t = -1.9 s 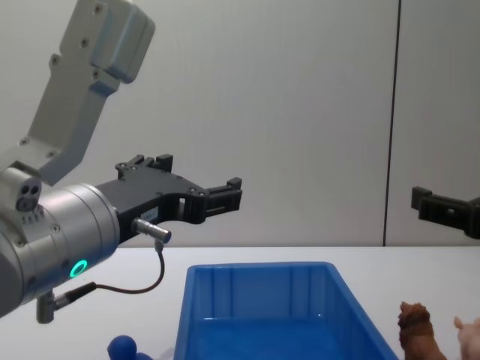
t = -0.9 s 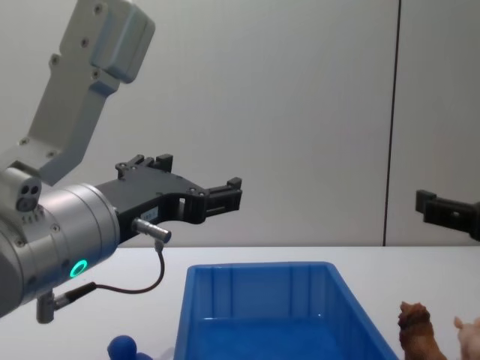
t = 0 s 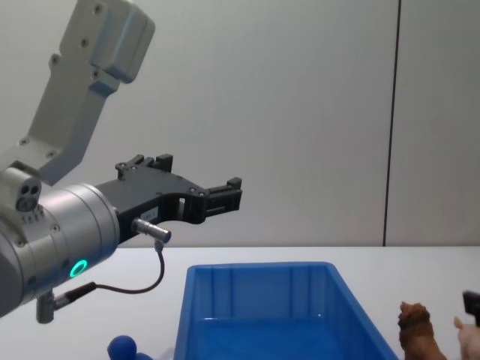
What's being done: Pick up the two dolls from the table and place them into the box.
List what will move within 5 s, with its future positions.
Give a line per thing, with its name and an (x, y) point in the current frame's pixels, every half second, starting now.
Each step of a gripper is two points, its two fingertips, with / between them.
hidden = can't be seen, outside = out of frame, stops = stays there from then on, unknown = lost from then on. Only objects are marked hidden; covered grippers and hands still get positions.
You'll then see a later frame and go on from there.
pink toy pig: (478, 348) (478, 348) (478, 348) (478, 348) (478, 346) (475, 312) (443, 238) (399, 253) (352, 292) (306, 331) (306, 331)
robot's right gripper: (466, 302)/outside (478, 345)/outside outside outside outside (467, 332)/outside (432, 238)/(454, 234) (345, 221)/(365, 217) (278, 250)/(315, 241) (292, 241)/(348, 225) (358, 242)/(417, 227)

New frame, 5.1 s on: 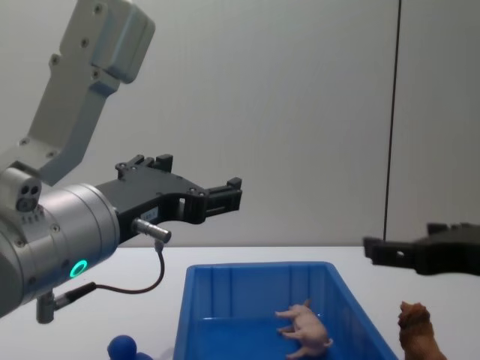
pink toy pig: (306, 331) (306, 331) (306, 331) (306, 331) (306, 331) (306, 331) (300, 331) (292, 332) (283, 333) stops
brown toy lion: (422, 346) (422, 346) (422, 346) (420, 345) (415, 306) (376, 237) (351, 262) (333, 311) (315, 358) stops
robot's left gripper: (168, 164)/(232, 188) (168, 164)/(232, 188) (168, 165)/(232, 188) (168, 164)/(232, 188) (168, 164)/(232, 188) (168, 164)/(232, 188) (168, 164)/(232, 188) (168, 164)/(232, 188) (168, 164)/(232, 188) (159, 168)/(222, 193) (101, 204)/(166, 230)
robot's right gripper: (368, 250)/(427, 235) (395, 293)/(453, 282) (386, 310)/(432, 305) (387, 318)/(407, 317) (384, 280)/(405, 278) (349, 199)/(370, 196) (298, 203)/(324, 200) (287, 230)/(336, 222) (340, 233)/(394, 221) (368, 237)/(422, 222) (376, 238)/(431, 222)

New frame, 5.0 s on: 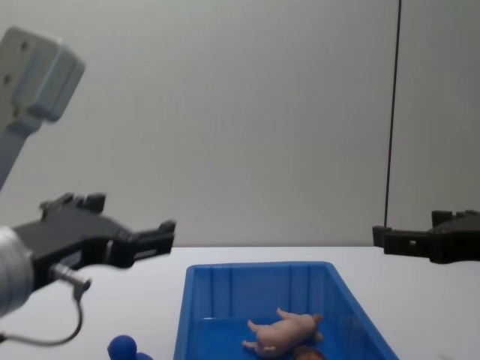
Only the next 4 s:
blue rounded toy: (129, 358) (129, 358) (129, 358) (129, 358) (128, 329) (125, 280) (153, 239) (225, 208) (241, 291)
robot's left gripper: (101, 204)/(166, 230) (76, 275)/(139, 303) (88, 319)/(147, 350) (103, 337)/outside (114, 343)/outside (109, 293)/(137, 310) (132, 205)/(154, 217) (215, 179)/(240, 194) (260, 173)/(314, 202)

